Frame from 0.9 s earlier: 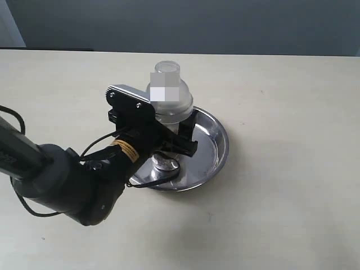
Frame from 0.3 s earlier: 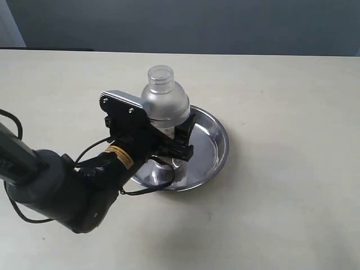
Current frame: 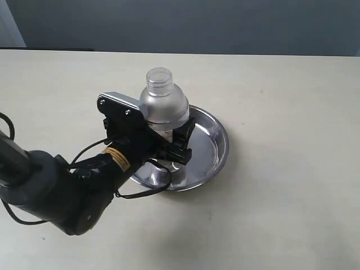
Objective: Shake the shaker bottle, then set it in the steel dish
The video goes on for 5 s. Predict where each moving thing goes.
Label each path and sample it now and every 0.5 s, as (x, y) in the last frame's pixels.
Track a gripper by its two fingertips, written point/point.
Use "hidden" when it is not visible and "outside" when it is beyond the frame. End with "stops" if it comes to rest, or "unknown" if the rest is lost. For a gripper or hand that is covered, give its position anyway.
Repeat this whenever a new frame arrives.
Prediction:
clear shaker bottle with brown contents: (166, 121) (174, 125) (171, 125) stops
robot's left gripper: (156, 106)/(195, 120) (166, 103)/(209, 129) (162, 92)/(208, 117) (159, 78)/(208, 102) (143, 43)/(193, 63) (119, 6)/(119, 6) outside outside outside outside outside

